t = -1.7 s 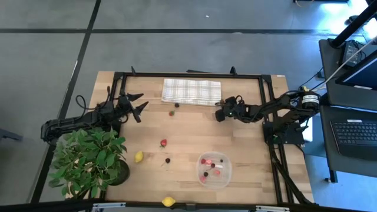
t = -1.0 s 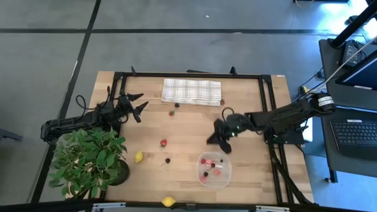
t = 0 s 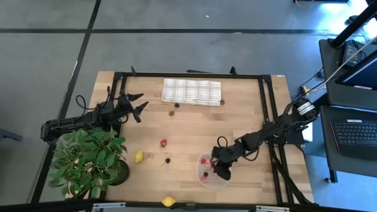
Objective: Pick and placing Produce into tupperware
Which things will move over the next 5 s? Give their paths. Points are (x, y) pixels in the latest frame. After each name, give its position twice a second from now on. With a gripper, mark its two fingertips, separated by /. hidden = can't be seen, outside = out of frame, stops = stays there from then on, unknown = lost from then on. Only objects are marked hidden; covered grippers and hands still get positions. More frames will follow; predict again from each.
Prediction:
small dark berry: (214, 172) (212, 174) (209, 177) (210, 179) (211, 180) (213, 182) stops
robot's right gripper: (215, 172)/(215, 171) (214, 173)/(215, 171) (214, 173)/(215, 170) (214, 174)/(215, 170) (209, 133)/(210, 129) (215, 110)/(220, 105) (219, 102)/(226, 97) (222, 103)/(229, 99) (219, 105)/(226, 101) (220, 105)/(225, 102) (222, 103)/(224, 101)

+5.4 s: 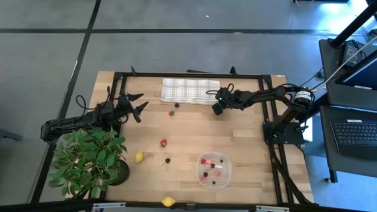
small red strawberry: hidden hidden hidden hidden hidden hidden hidden hidden (211, 154) (211, 158) (209, 166)
robot's right gripper: (221, 103)/(224, 102) (221, 103)/(223, 101) (220, 103)/(225, 101) (220, 103)/(225, 100) (219, 102)/(223, 99) (220, 103)/(224, 100) (220, 102)/(223, 101) (224, 102)/(226, 100) (212, 139)/(213, 135) (208, 172)/(208, 167) (208, 175)/(209, 171)

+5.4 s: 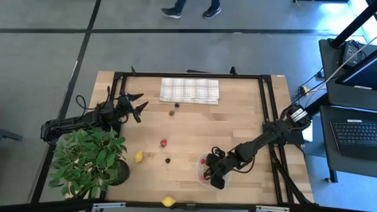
robot's left gripper: (144, 94)/(149, 102) (144, 94)/(149, 102) (144, 94)/(149, 102) (144, 94)/(149, 102) (144, 94)/(149, 101) (144, 94)/(149, 101) (144, 94)/(148, 101) (147, 98)/(150, 105) (148, 100)/(149, 110) (150, 104)/(152, 113) (160, 116)/(158, 125)
robot's right gripper: (208, 175)/(209, 171) (208, 175)/(209, 171) (209, 176)/(210, 169) (212, 175)/(214, 169) (210, 161)/(210, 154) (207, 136)/(208, 128) (217, 124)/(219, 118) (224, 124)/(225, 118) (224, 124)/(225, 117) (224, 120)/(226, 114) (225, 116)/(227, 110)

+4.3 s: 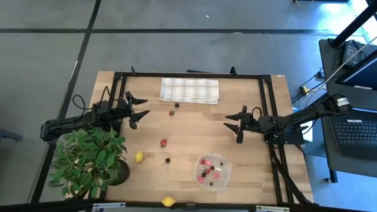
large red strawberry: (163, 143) (163, 143) (163, 143) (163, 143) (163, 143) (163, 143) (164, 142) (164, 142) (170, 141) (186, 145) (200, 159)
robot's left gripper: (148, 101)/(150, 111) (156, 110)/(156, 120) (165, 121)/(163, 131) (169, 132)/(166, 142) (170, 138)/(166, 147) (170, 139)/(166, 148) (169, 140)/(167, 146) (170, 141)/(168, 145) (174, 140)/(173, 144) (192, 143)/(190, 148) (206, 160)/(202, 164)
robot's right gripper: (224, 123)/(225, 117) (224, 118)/(227, 112) (225, 114)/(228, 108) stops

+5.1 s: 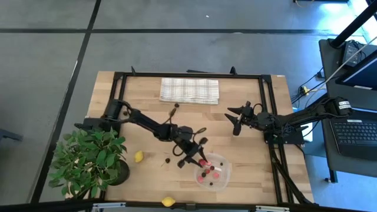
large red strawberry: (202, 163) (205, 167) (205, 166) (205, 166) (204, 167) (200, 171) stops
robot's left gripper: (208, 163)/(204, 167) (210, 167)/(206, 171) (209, 166)/(205, 170) (209, 166)/(205, 170) (209, 166)/(205, 170) (210, 165)/(205, 170) (205, 144)/(200, 150) (183, 119)/(181, 125) (176, 109)/(176, 116) (176, 110)/(176, 116) (174, 108)/(174, 114)

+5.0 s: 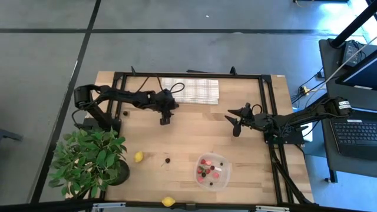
robot's left gripper: (174, 108)/(174, 114) (170, 109)/(170, 115) (170, 111)/(170, 117) (170, 113)/(170, 117) (169, 113)/(170, 117) (169, 114)/(169, 117) (169, 114)/(170, 117) (170, 114)/(170, 117) (180, 114)/(179, 117) (191, 127)/(190, 130) (205, 148)/(203, 152)

